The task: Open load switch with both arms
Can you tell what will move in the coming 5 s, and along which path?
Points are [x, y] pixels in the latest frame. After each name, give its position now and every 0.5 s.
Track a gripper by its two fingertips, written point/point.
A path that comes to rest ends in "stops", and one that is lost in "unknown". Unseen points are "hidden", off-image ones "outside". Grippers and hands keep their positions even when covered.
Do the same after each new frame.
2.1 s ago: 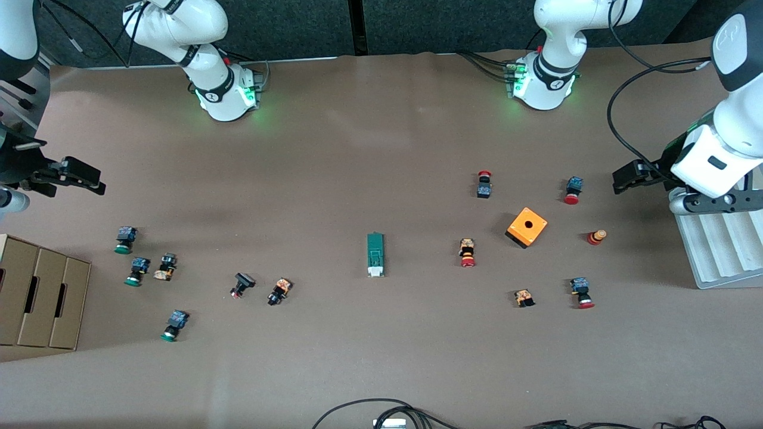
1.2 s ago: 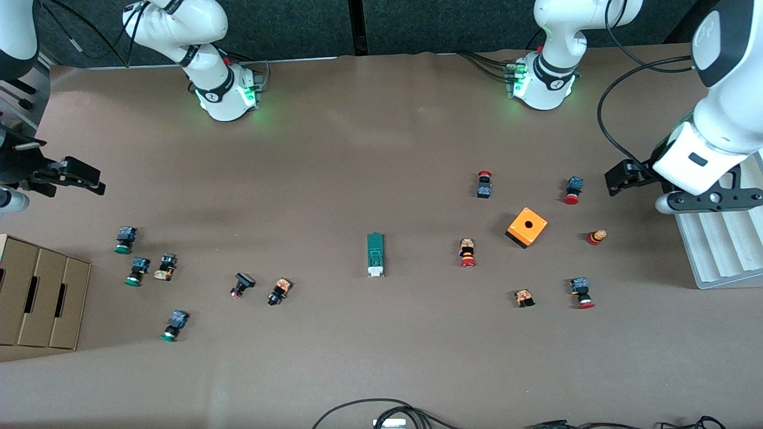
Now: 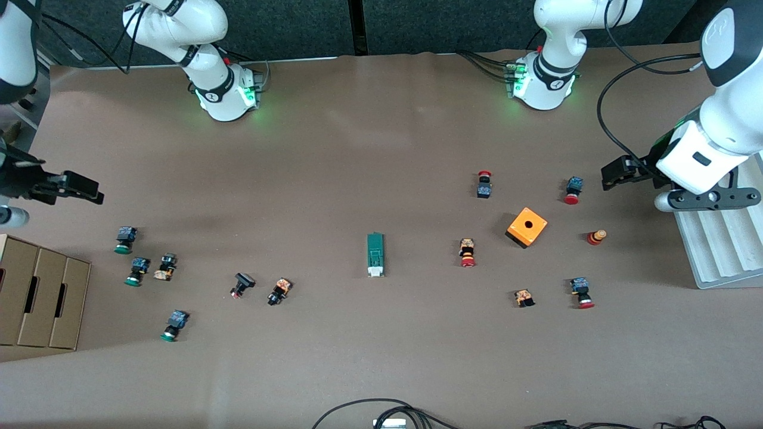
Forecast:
robot's left gripper: [606, 187]/[653, 185] [606, 187]/[652, 185] [558, 188]/[602, 184] [492, 191]/[534, 185] [418, 204]/[459, 197] [379, 218]/[416, 210] [366, 228]/[401, 219] [356, 235]/[389, 229] [358, 246]/[388, 242] [358, 252]/[387, 250] [360, 253]/[387, 251]
robot's right gripper: [57, 201]/[100, 201] [84, 223]/[125, 222] [93, 228]/[133, 227] [95, 230]/[134, 230] [98, 231]/[136, 231] [93, 232]/[126, 234] [99, 233]/[133, 235] [108, 234]/[143, 234] [116, 235]/[151, 234] [142, 242]/[178, 238] [189, 250]/[224, 243]

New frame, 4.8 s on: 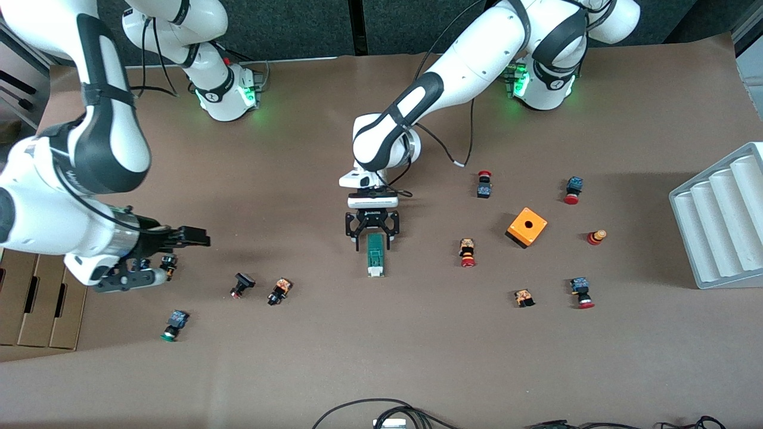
robot's right gripper: [174, 248]/[208, 242] [201, 254]/[236, 241] [244, 257]/[275, 236] [264, 282]/[287, 250] [310, 294]/[323, 260] [340, 298]/[349, 268] [348, 298]/[355, 274] [364, 292]/[369, 272] [370, 293]/[374, 275] stops

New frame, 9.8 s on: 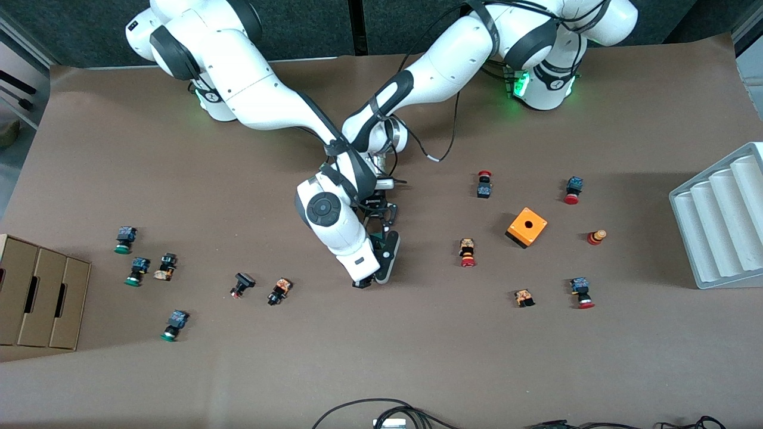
robot's right gripper: [373, 279]/[376, 271] [373, 279]/[376, 271] [373, 279]/[376, 270] [373, 278]/[376, 269] [373, 278]/[376, 269] [373, 275]/[376, 266] [373, 273]/[376, 264] [374, 268]/[376, 259] [374, 263]/[376, 255] stops

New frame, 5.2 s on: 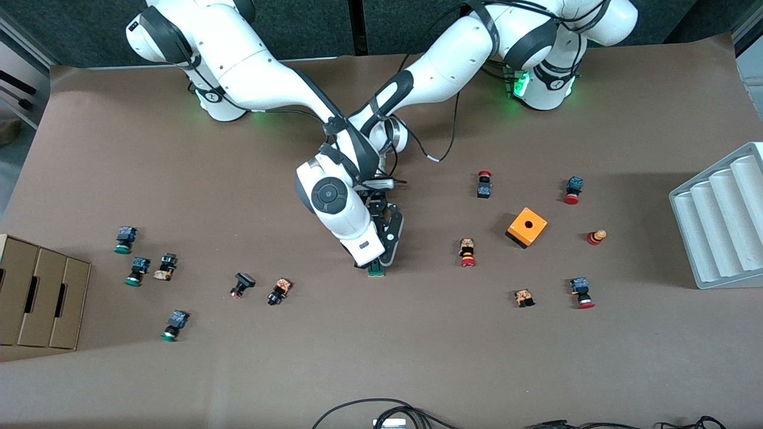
robot's right gripper: [373, 257]/[376, 249] [374, 254]/[377, 245] [373, 251]/[376, 243] [371, 250]/[374, 241] [372, 245]/[375, 237] [374, 242]/[377, 234] [373, 242]/[376, 233] [373, 242]/[375, 233] [373, 242]/[375, 234] [372, 243]/[376, 233] [373, 247]/[380, 224]

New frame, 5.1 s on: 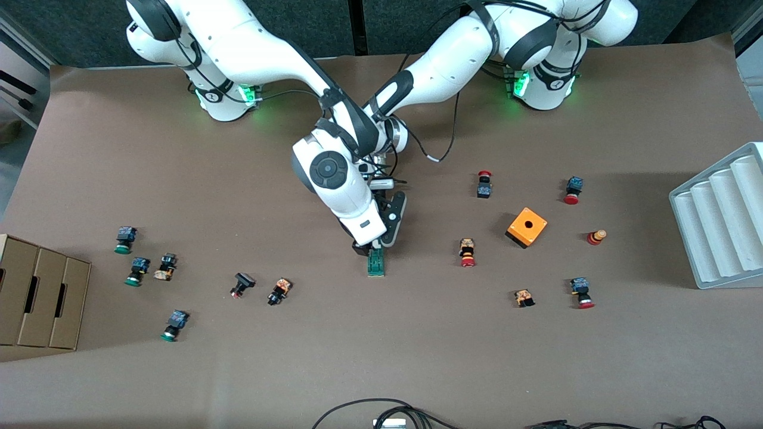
robot's left gripper: [367, 243]/[383, 242] [360, 240]/[386, 239] [358, 237]/[387, 236] [358, 231]/[388, 228] [363, 224]/[390, 221] [368, 211]/[390, 213] [387, 208]/[408, 218] [415, 210]/[445, 229] [472, 205]/[513, 219] [554, 208]/[602, 214] [591, 209]/[640, 212]
robot's right gripper: [371, 248]/[380, 220] [357, 241]/[370, 209] [345, 234]/[366, 201] [328, 232]/[360, 207] [263, 251]/[301, 237] [182, 266]/[220, 261] [134, 262]/[171, 263] [87, 260]/[125, 264] [67, 240]/[109, 243] [81, 232]/[123, 233] [61, 229]/[103, 232]

